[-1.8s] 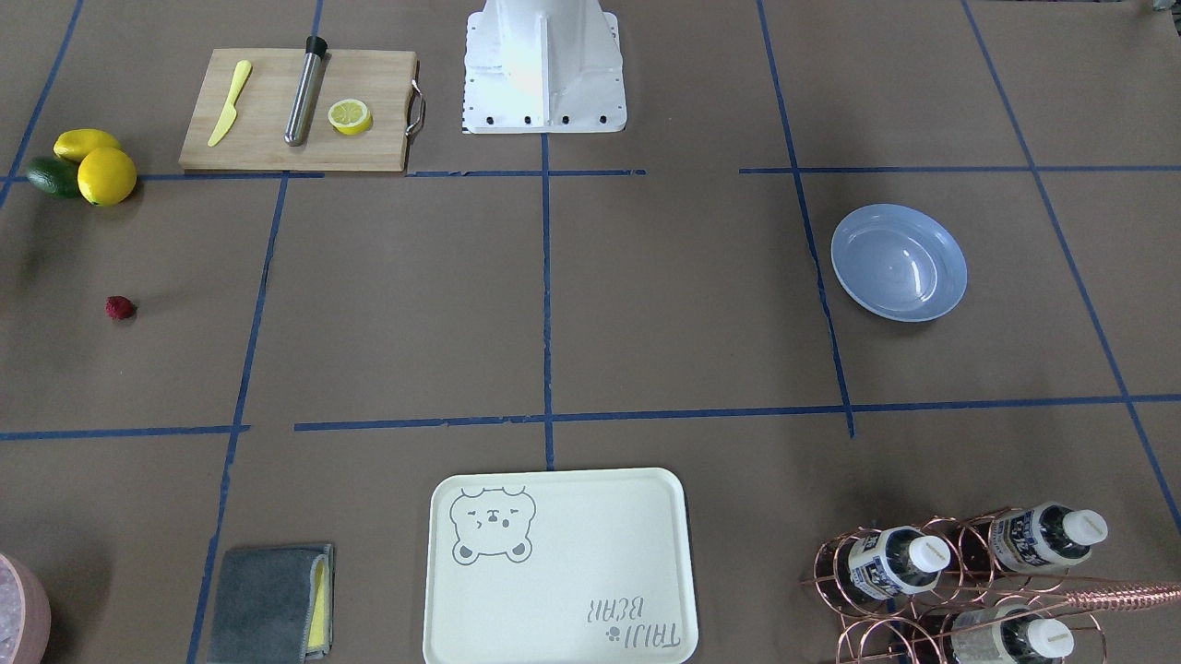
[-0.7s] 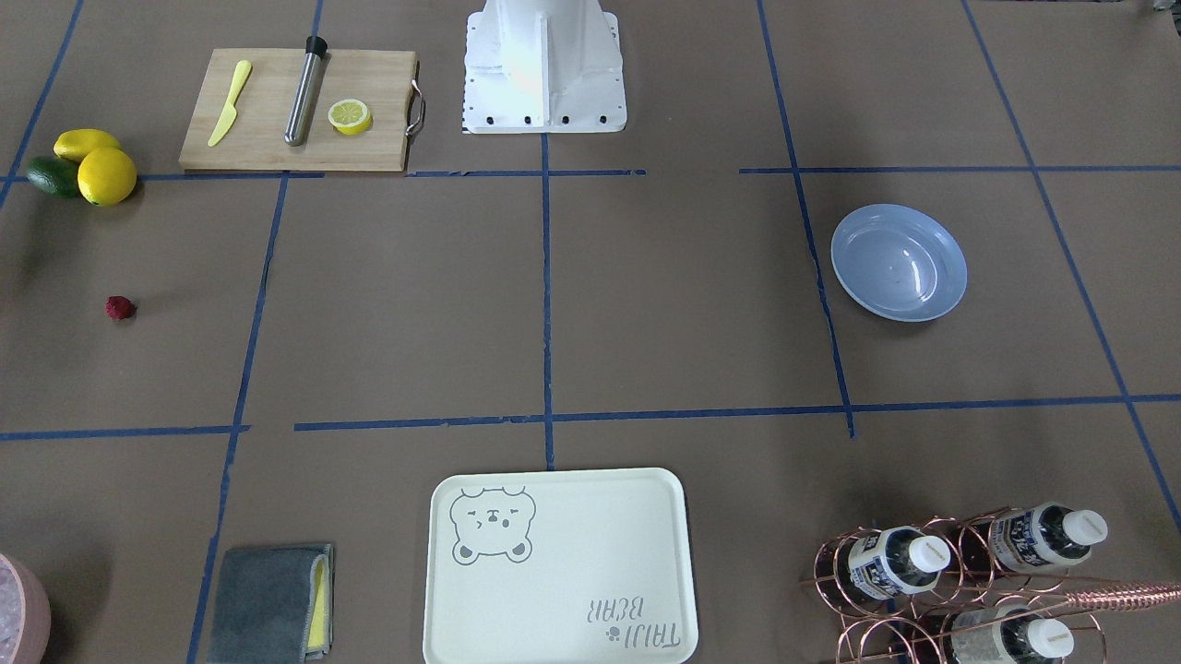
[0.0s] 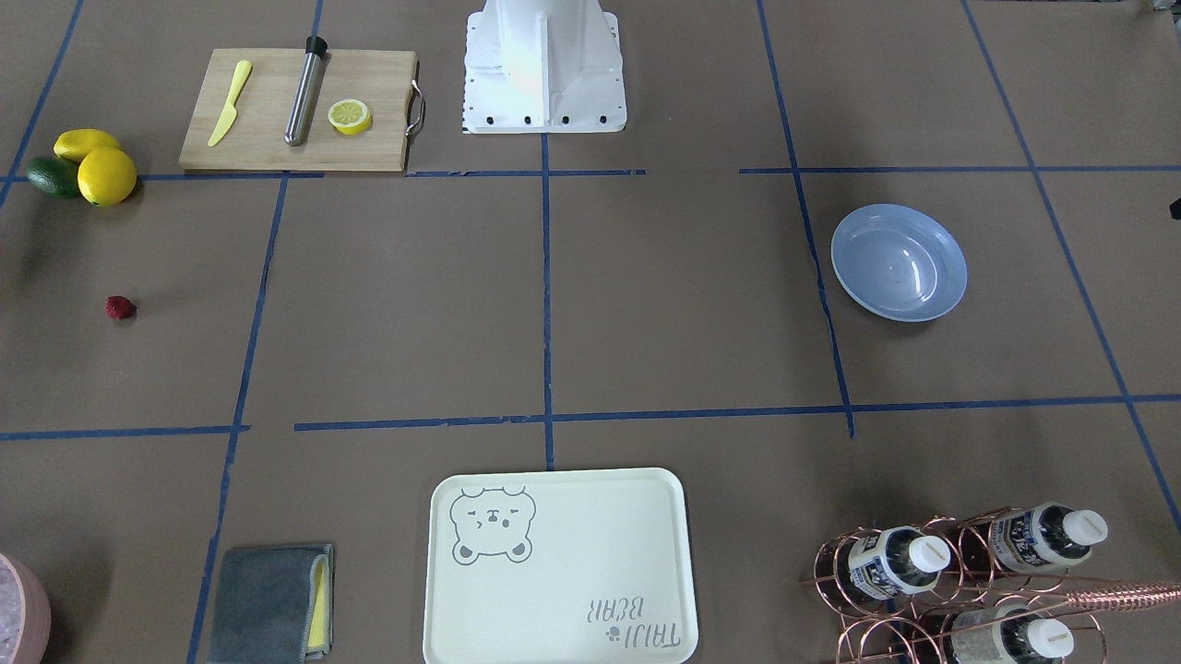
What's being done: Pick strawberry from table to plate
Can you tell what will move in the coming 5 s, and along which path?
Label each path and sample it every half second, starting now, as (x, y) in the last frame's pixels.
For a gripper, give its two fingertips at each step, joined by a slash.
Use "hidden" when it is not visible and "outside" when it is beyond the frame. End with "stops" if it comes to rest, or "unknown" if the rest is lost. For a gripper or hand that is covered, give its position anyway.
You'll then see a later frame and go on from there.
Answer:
blue plate: (899, 262) (899, 262) (899, 262) (899, 262) (899, 262) (899, 262) (899, 262) (882, 269) (822, 283) (683, 295) (592, 283)
robot's left gripper: outside/(1175, 215) outside/(1134, 221) (1086, 262)/(1029, 241) (1022, 262)/(970, 245) (992, 273)/(942, 256) (985, 279)/(937, 264) (973, 282)/(928, 267) (947, 279)/(932, 274) (900, 284)/(896, 283) (737, 279)/(734, 280) (633, 268)/(630, 267)

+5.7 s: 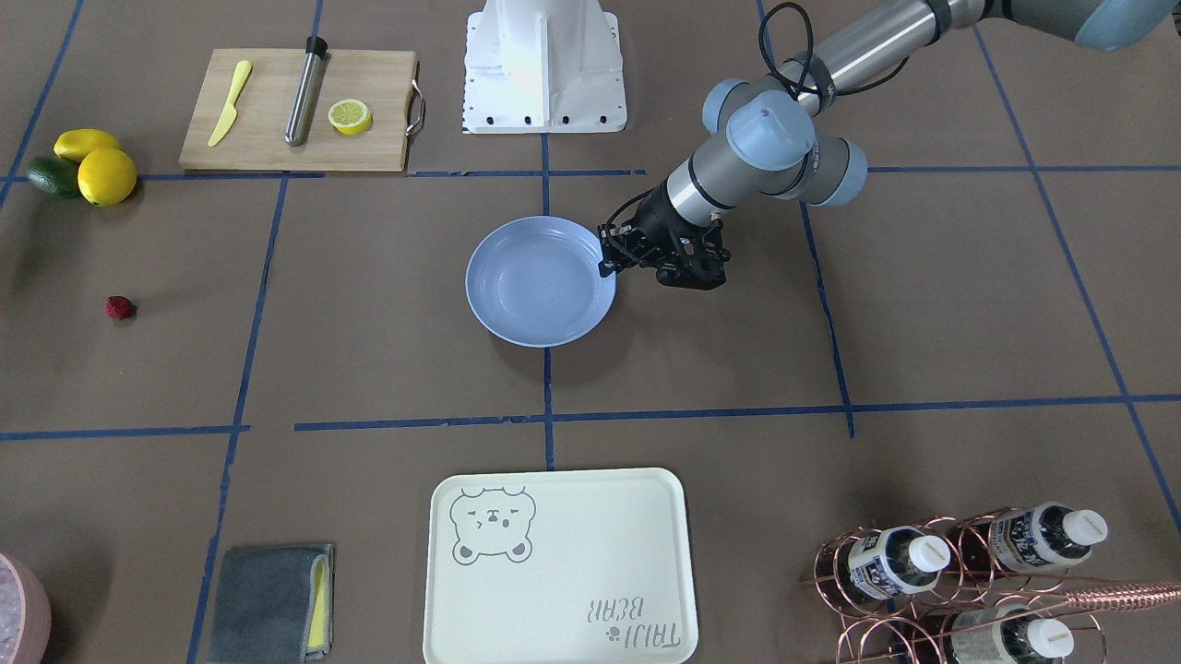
robot's left gripper: (603, 273)/(600, 273) (601, 272)/(597, 272) (619, 271)/(583, 266) stops
robot's right gripper: outside outside outside (101, 262)/(36, 283) (145, 276)/(78, 294) (159, 285)/(95, 301) (160, 297)/(102, 311) (152, 303)/(113, 313) (154, 303)/(108, 314) (148, 306)/(102, 317) (141, 309)/(110, 316)

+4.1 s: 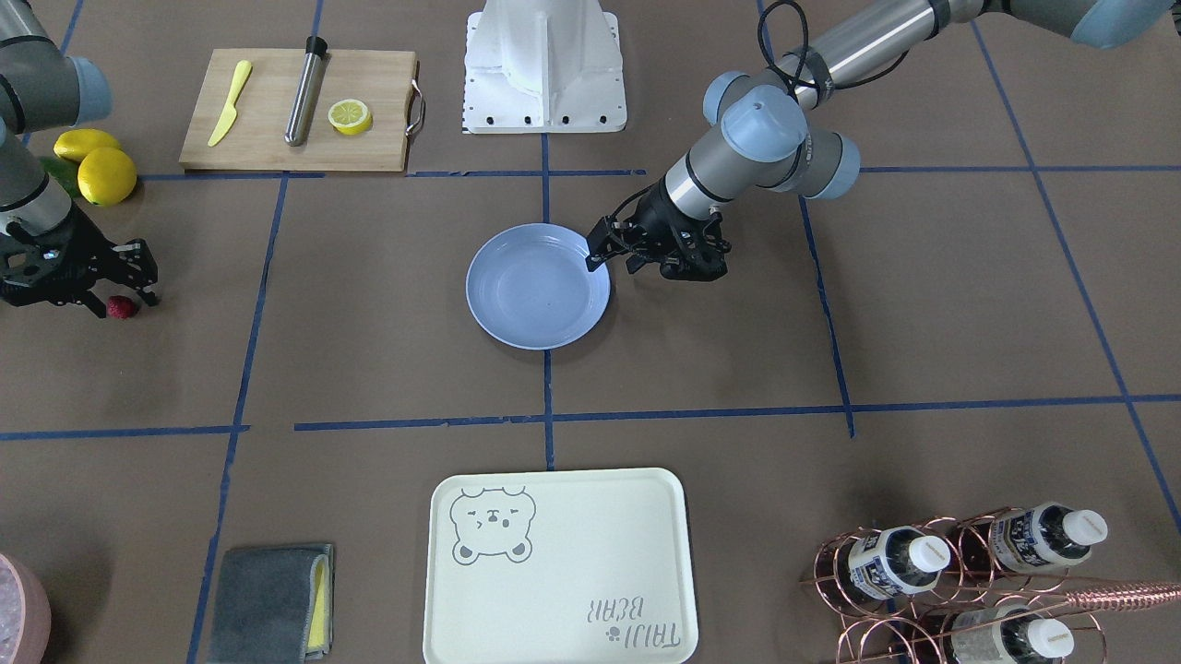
red strawberry: (120, 308) (128, 304) (136, 299) (153, 294) (293, 282) (433, 271) (555, 261) (547, 270) (540, 278) stops
robot's left gripper: (626, 268)/(589, 266) (626, 268)/(588, 265) (626, 268)/(588, 265) (622, 264)/(584, 260) (641, 259)/(602, 254) (732, 279)/(691, 275) (833, 281)/(784, 277) (845, 282)/(796, 278) stops
robot's right gripper: (153, 303)/(107, 314) (147, 306)/(102, 317) (139, 309)/(115, 315) (195, 294)/(171, 301) (383, 268)/(363, 274) (543, 242)/(521, 245) (568, 270)/(546, 271) (557, 283)/(535, 283) (553, 287)/(531, 286) (550, 289)/(529, 289) (568, 282)/(511, 281)

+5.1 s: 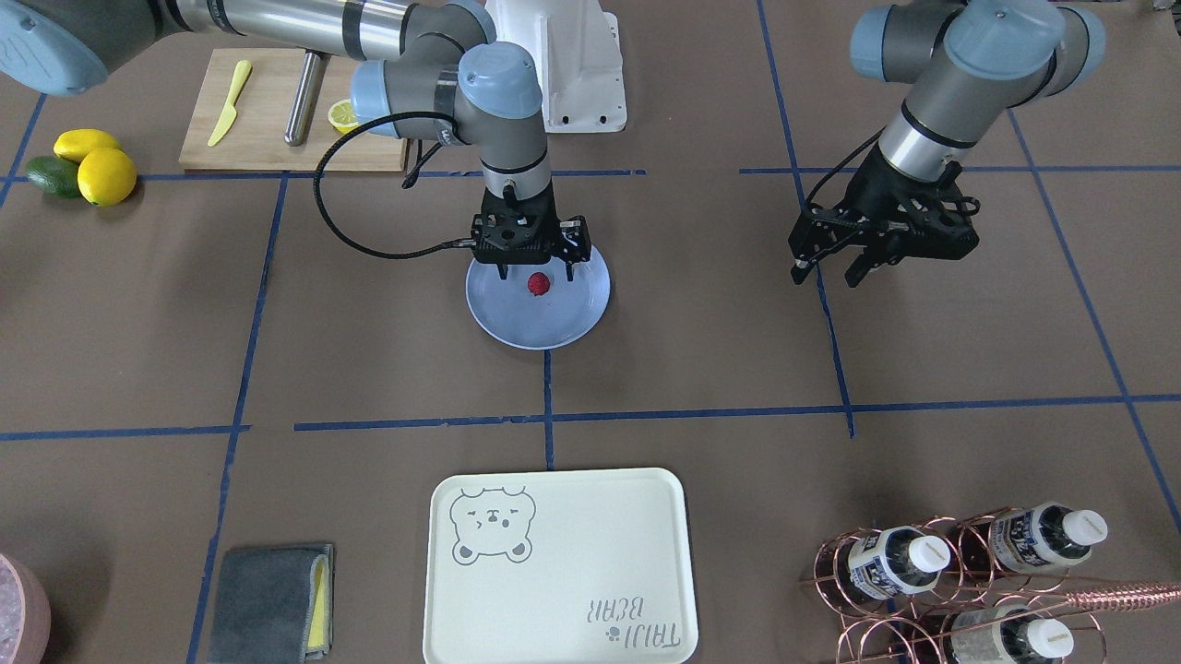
robot's left gripper: (848, 283)/(797, 279) (918, 286)/(851, 277) (1081, 280)/(1007, 263) outside/(1141, 223) outside/(1152, 206) outside/(1151, 207) outside/(1148, 203) outside/(1160, 193) outside/(1173, 189) outside/(1179, 193) outside
robot's right gripper: (566, 279)/(504, 277) (440, 248)/(370, 251) (209, 245)/(127, 258) (24, 221)/outside outside outside stops

